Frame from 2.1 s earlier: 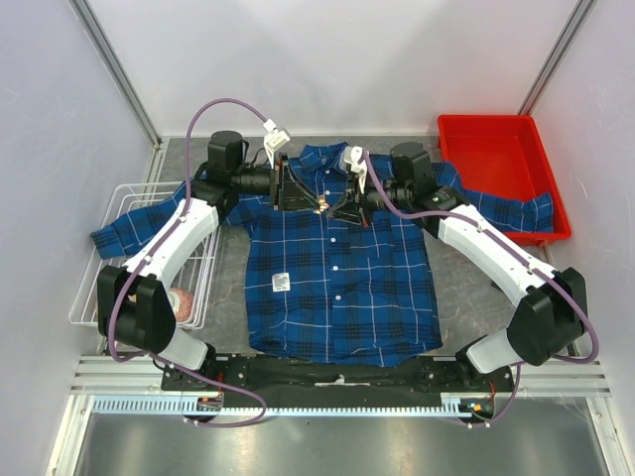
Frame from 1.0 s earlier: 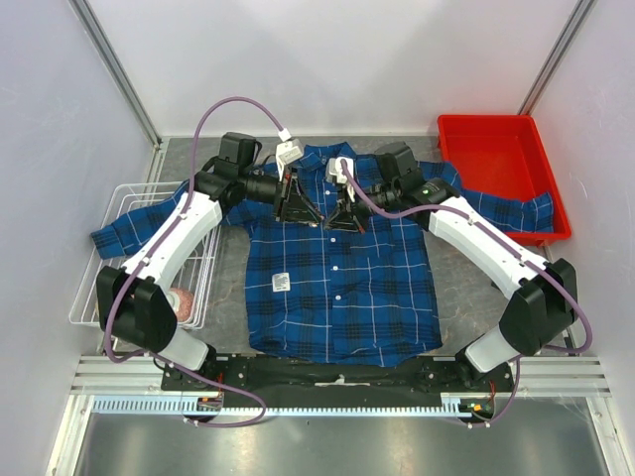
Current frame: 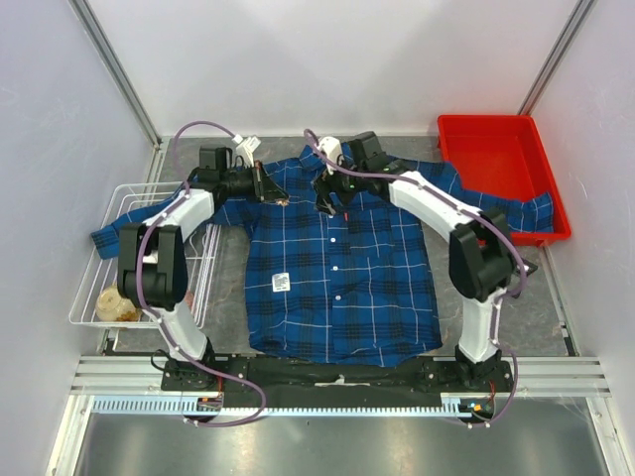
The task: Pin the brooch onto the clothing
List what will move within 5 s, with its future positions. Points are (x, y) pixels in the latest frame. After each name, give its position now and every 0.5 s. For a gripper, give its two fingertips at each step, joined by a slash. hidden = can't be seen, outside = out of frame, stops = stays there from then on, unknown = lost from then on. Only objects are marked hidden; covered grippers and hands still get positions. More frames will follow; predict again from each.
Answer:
gold leaf brooch: (282, 202) (281, 209) (281, 212) (282, 215) (279, 212) (276, 211) (277, 210) stops
left gripper: (287, 200)/(289, 196) (284, 207)/(286, 204) (285, 210)/(287, 207) (286, 213)/(288, 210) (283, 209)/(285, 205) (281, 209)/(283, 205) (282, 208)/(284, 204) (283, 206)/(285, 203) stops
right gripper: (319, 208)/(335, 216) (319, 217)/(335, 229) (321, 208)/(335, 218) (322, 198)/(335, 206) (303, 199)/(310, 203) (294, 199)/(300, 203) (296, 198)/(302, 202) stops

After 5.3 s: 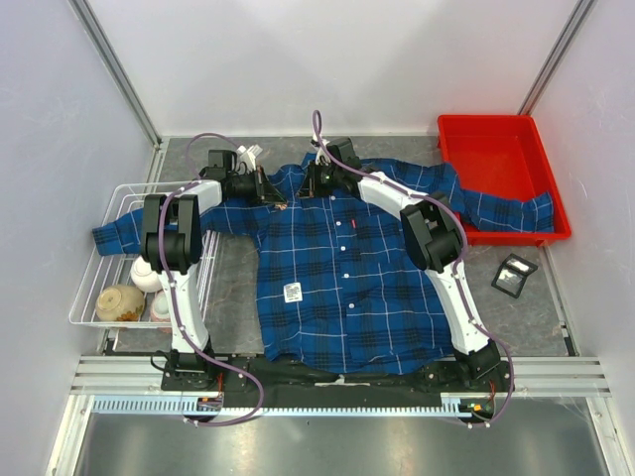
right gripper: (298, 194)/(303, 197) (297, 194)/(302, 197) (297, 193)/(302, 196) (297, 193)/(302, 196) (302, 192)/(306, 195) (311, 194)/(316, 197) (314, 199)/(319, 202) (317, 203)/(322, 207) (313, 204)/(318, 208) (307, 200)/(311, 204) (302, 194)/(306, 199)

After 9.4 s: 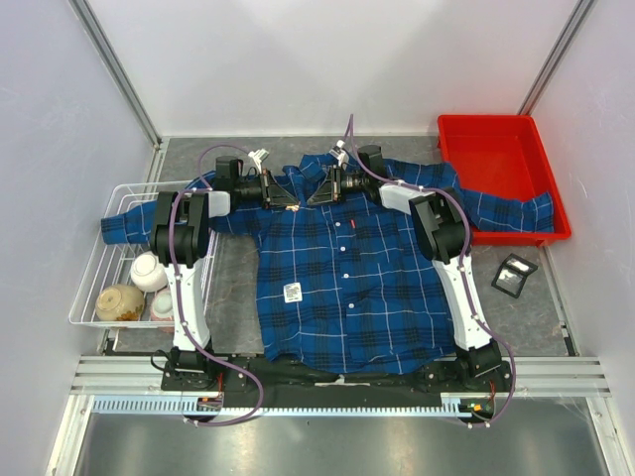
right gripper: (307, 201)/(309, 205) (308, 204)/(311, 208) (309, 202)/(312, 205) (301, 202)/(304, 206) (293, 202)/(297, 207) (290, 201)/(295, 206) (297, 189)/(302, 194) (304, 198)/(308, 202) (300, 203)/(304, 208) (303, 201)/(307, 205) (308, 198)/(312, 202)

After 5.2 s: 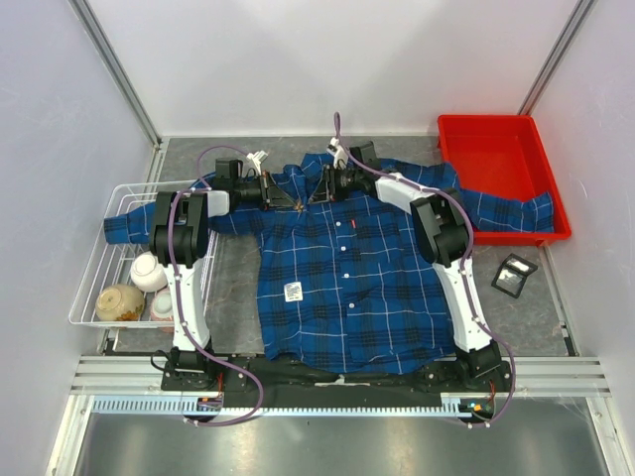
left gripper: (296, 208)/(297, 204) (296, 203)/(297, 199) (297, 199)/(298, 194) (297, 196)/(299, 191) (296, 197)/(298, 192) (295, 202)/(297, 196) stops

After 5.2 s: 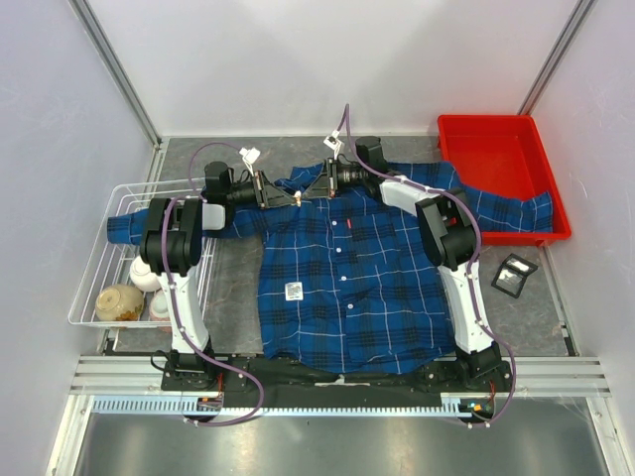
gold leaf brooch: (298, 198) (295, 195) (295, 194) (295, 196) (282, 196) hidden hidden (296, 204) stops
left gripper: (295, 202)/(296, 198) (295, 203)/(296, 199) (295, 203)/(296, 199) (295, 204)/(295, 200) (280, 203)/(280, 199) (294, 207)/(300, 206) (296, 208)/(304, 207) (288, 204)/(295, 203) (281, 205)/(289, 204) (275, 205)/(283, 205) (269, 207)/(278, 208)
right gripper: (301, 194)/(303, 198) (301, 191)/(303, 195) (300, 189)/(302, 194) (305, 186)/(307, 191) (325, 191)/(331, 196) (343, 193)/(350, 196) (352, 194)/(361, 196) (356, 196)/(364, 198) (341, 200)/(350, 201) (326, 204)/(335, 205) (315, 206)/(324, 208)

